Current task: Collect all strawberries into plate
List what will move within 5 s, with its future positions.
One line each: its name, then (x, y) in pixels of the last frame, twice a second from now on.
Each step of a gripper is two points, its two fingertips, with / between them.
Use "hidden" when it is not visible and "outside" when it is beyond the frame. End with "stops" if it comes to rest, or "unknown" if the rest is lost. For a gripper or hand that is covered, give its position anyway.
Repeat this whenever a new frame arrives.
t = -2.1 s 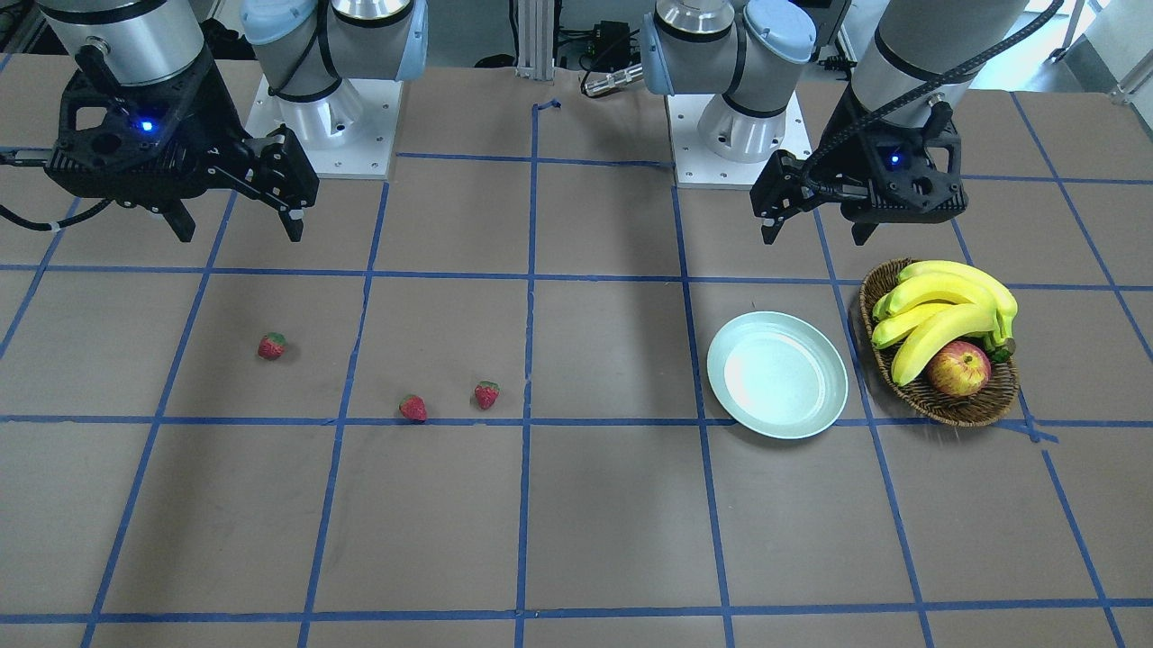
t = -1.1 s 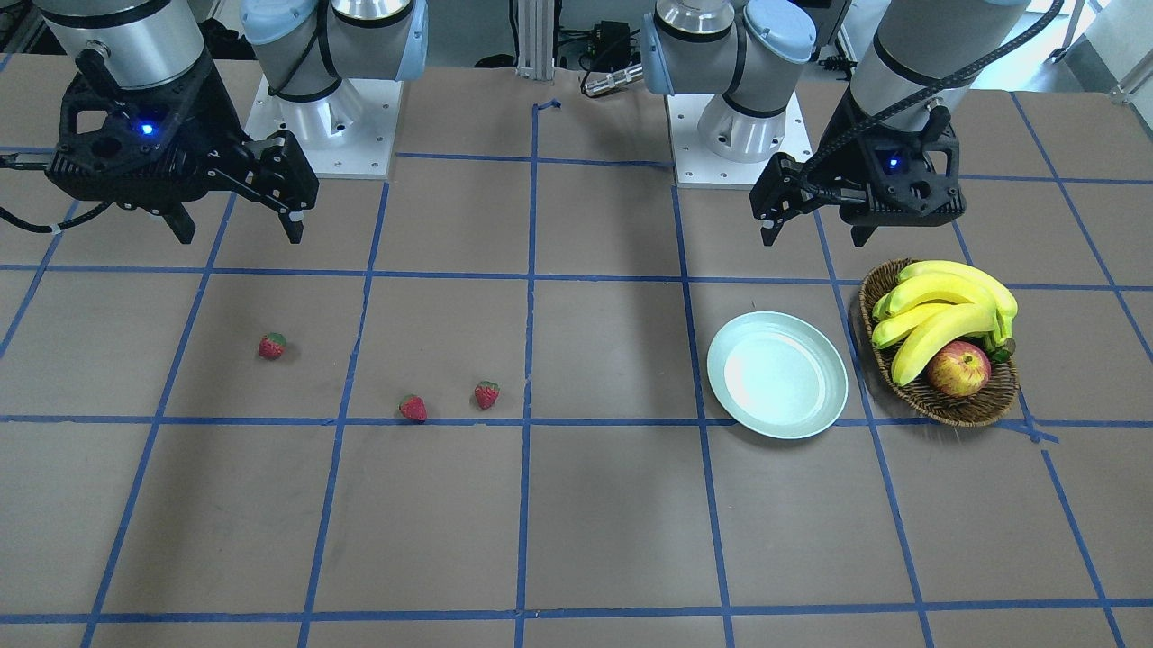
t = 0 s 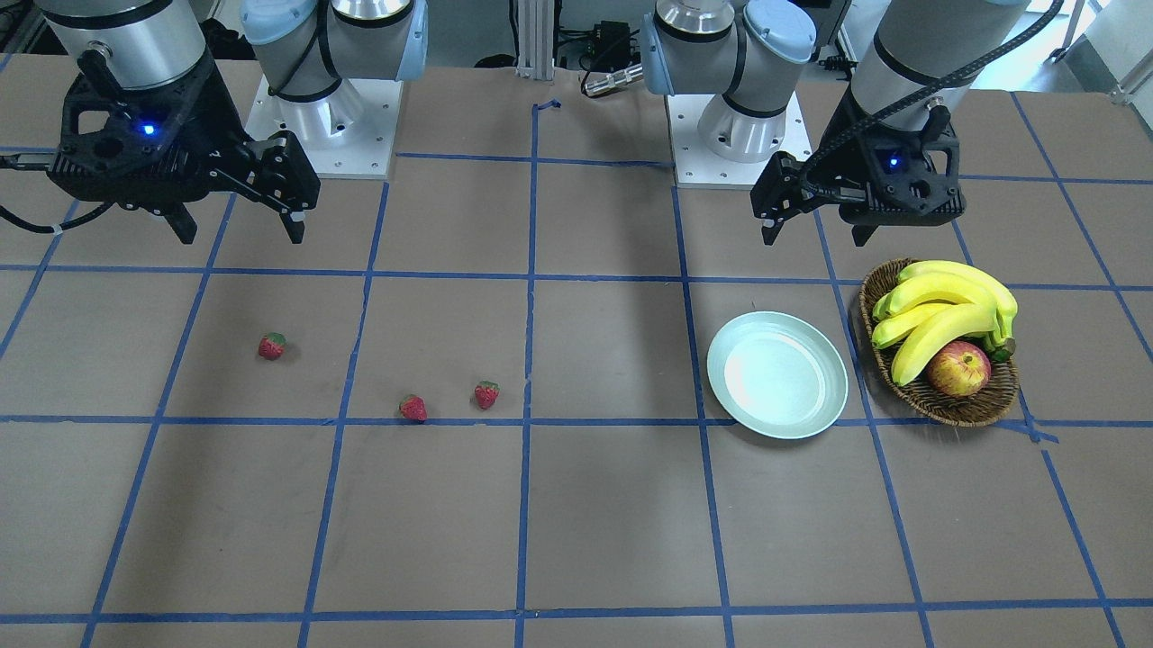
robot's right gripper: (296, 237)/(196, 237) (297, 236)/(197, 236) (295, 236)/(195, 235) (301, 242)/(202, 242) (383, 288)/(296, 284) (470, 345)/(399, 336) (502, 387)/(437, 379) (505, 399)/(441, 392) (506, 397)/(444, 390) (511, 394)/(454, 388) (500, 394)/(468, 391)

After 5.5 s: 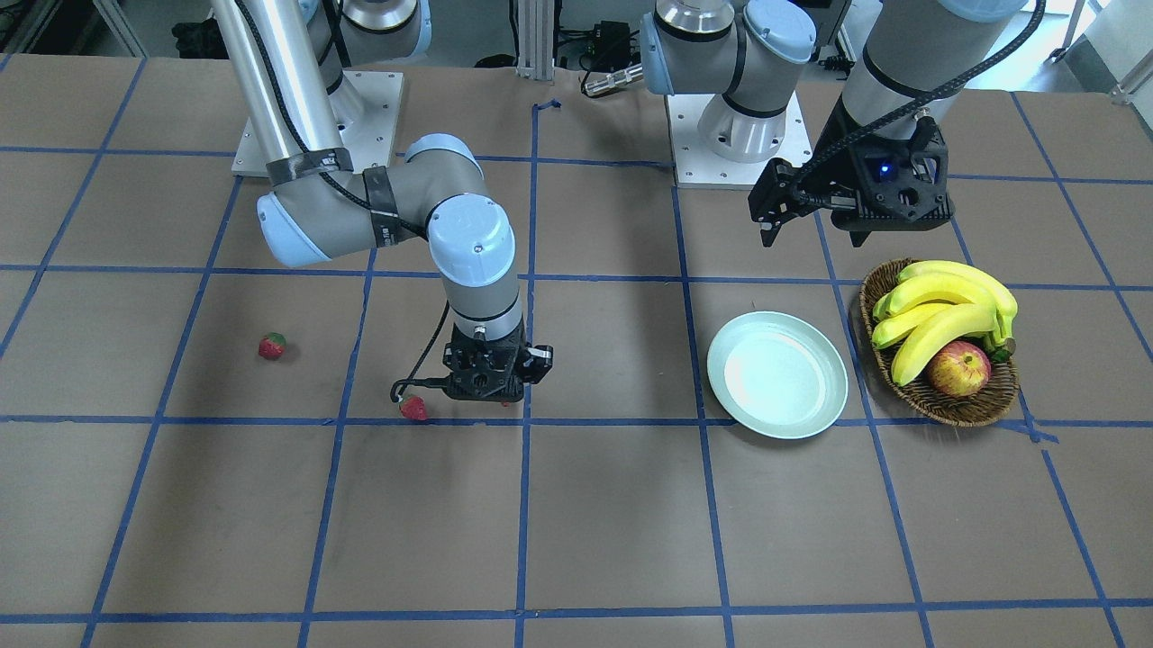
red strawberry: hidden hidden (627, 349) (635, 349) (645, 348) stops
red strawberry: (414, 409) (414, 409) (414, 409) (414, 409) (414, 409) (414, 409) (414, 409) (414, 409) (418, 409) (442, 402) (490, 382)
robot's right gripper: (516, 392)/(494, 391) (602, 363)/(581, 367) (638, 345)/(618, 349) (646, 337)/(596, 348) (567, 361)/(502, 363) (468, 391)/(399, 396) (439, 399)/(373, 405) (445, 392)/(387, 398) (440, 397)/(396, 401) (429, 401)/(407, 403) (503, 374)/(482, 377)

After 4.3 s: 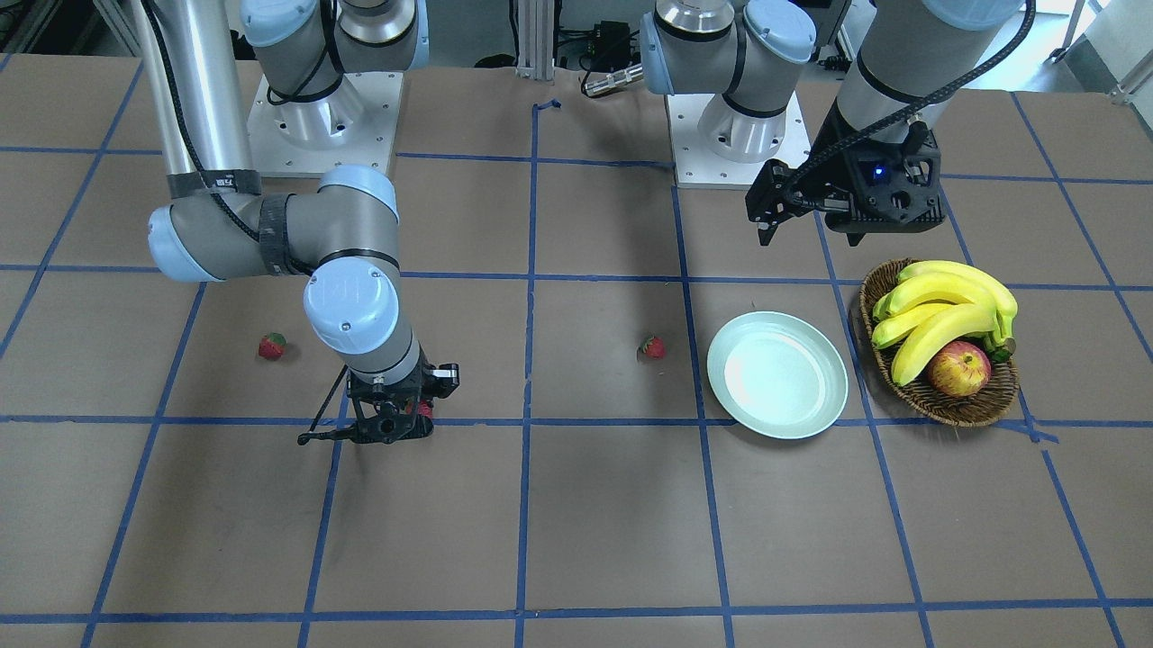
red strawberry: (422, 410) (471, 390) hidden hidden (580, 344) stops
robot's right gripper: (433, 400)/(403, 403) (450, 394)/(428, 395) (567, 341)/(546, 346) (592, 331)/(569, 335) (586, 329)/(527, 339) (462, 343)/(393, 346) (336, 347)/(264, 339) (299, 354)/(234, 346) (303, 352)/(243, 347) (302, 349)/(254, 345) (287, 350)/(261, 348)

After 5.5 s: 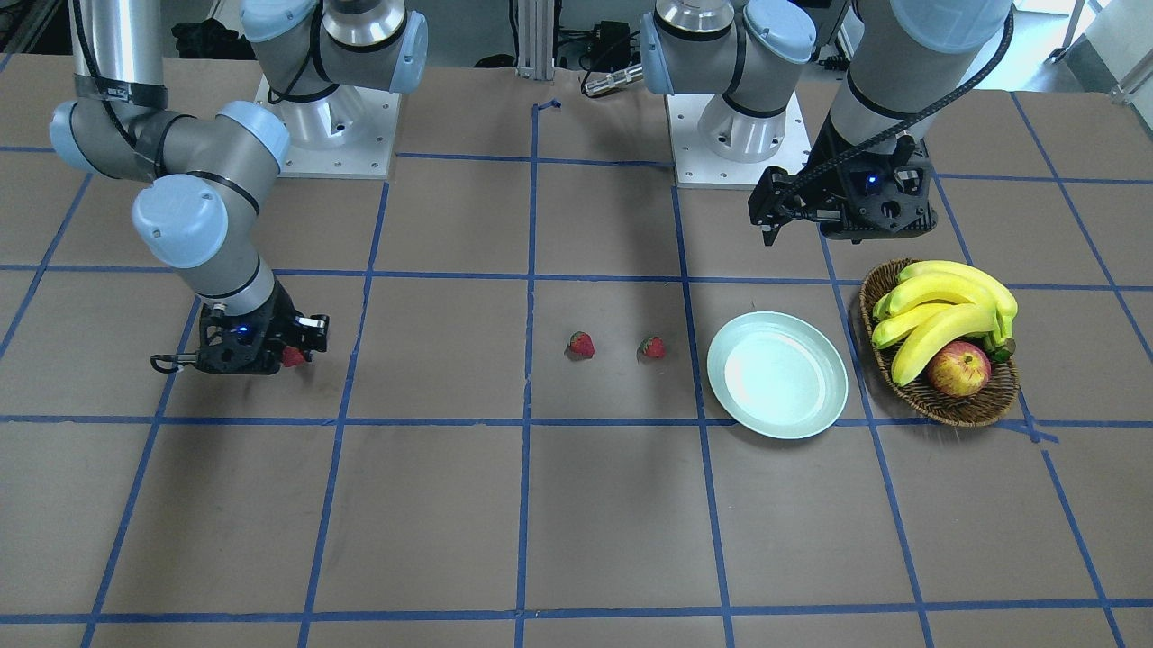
red strawberry: (294, 355) (396, 361) (485, 365) (574, 369) (582, 382) (582, 382) (582, 382) (582, 382) (582, 382) (582, 382) hidden
robot's left gripper: (850, 239)/(770, 242) (850, 239)/(771, 241) (850, 239)/(771, 242) (849, 239)/(770, 242) (844, 243)/(766, 246) (833, 249)/(756, 249) (806, 306)/(734, 309) (756, 368)/(687, 367) (685, 401)/(617, 392) (645, 400)/(582, 388) (631, 394)/(572, 382)
robot's right gripper: (315, 358)/(292, 357) (490, 358)/(469, 363) (587, 358)/(567, 364) (596, 364)/(571, 370) (585, 352)/(523, 365) (499, 320)/(426, 323) (434, 265)/(347, 259) (399, 214)/(303, 206) (341, 214)/(244, 205) (340, 220)/(243, 214) (347, 230)/(250, 227)

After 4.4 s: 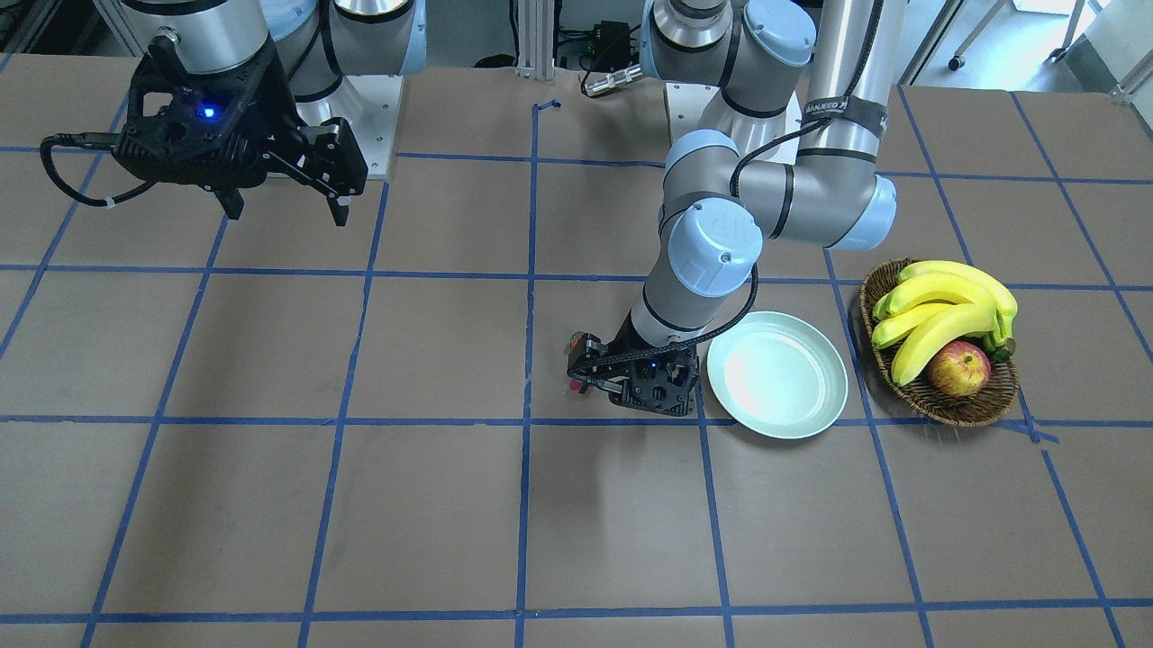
red strawberry: (582, 382) hidden hidden hidden hidden (640, 406) (738, 403) (802, 401) (803, 400) stops
robot's left gripper: (649, 401)/(585, 389) (633, 395)/(574, 383) (617, 386)/(562, 374) (609, 384)/(567, 375) (597, 389)/(576, 384) (663, 419)/(639, 416) (792, 426)/(769, 421) (817, 396)/(796, 390) (825, 391)/(795, 383) (842, 387)/(778, 379) (756, 364)/(698, 387)
robot's right gripper: (339, 220)/(243, 213) (347, 228)/(249, 225) (348, 233)/(249, 232) (340, 240)/(239, 238) stops

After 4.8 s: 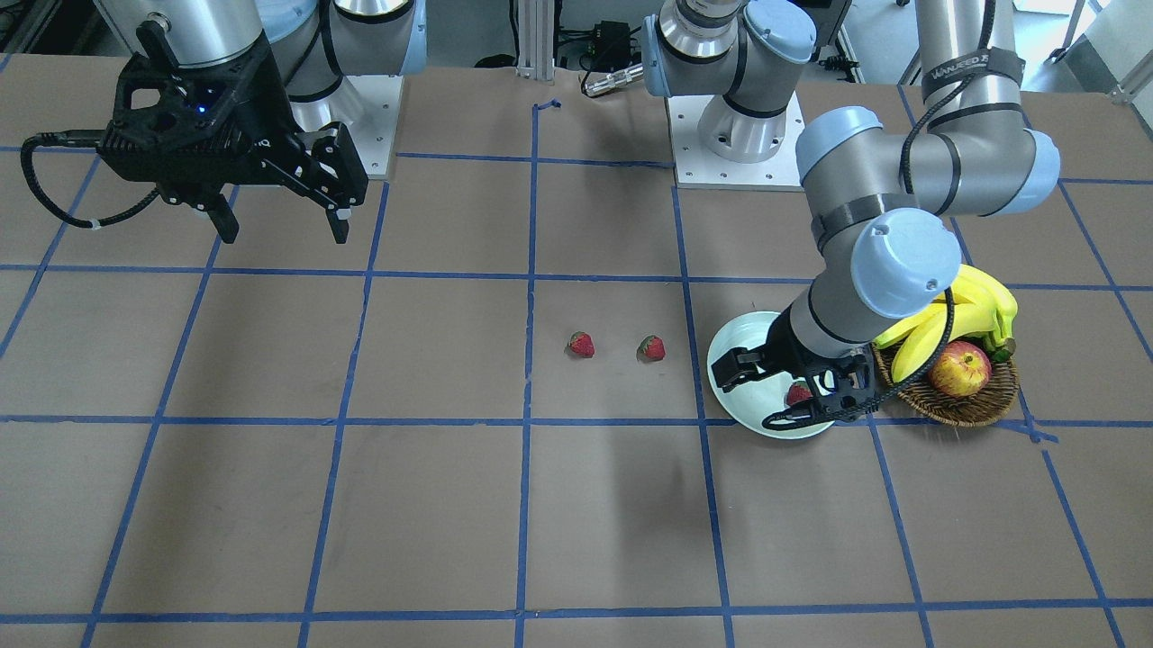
red strawberry: (652, 347) (652, 347) (652, 347) (652, 347) hidden hidden hidden (733, 371) (769, 367) hidden hidden
robot's left gripper: (789, 373)/(726, 385) (696, 347)/(649, 386) (673, 334)/(634, 376) (668, 331)/(630, 372) (665, 330)/(629, 368) (652, 343)/(636, 360) (667, 360)/(652, 374) (736, 361)/(717, 372) (775, 357)/(756, 365) (788, 358)/(769, 366) (807, 351)/(755, 373)

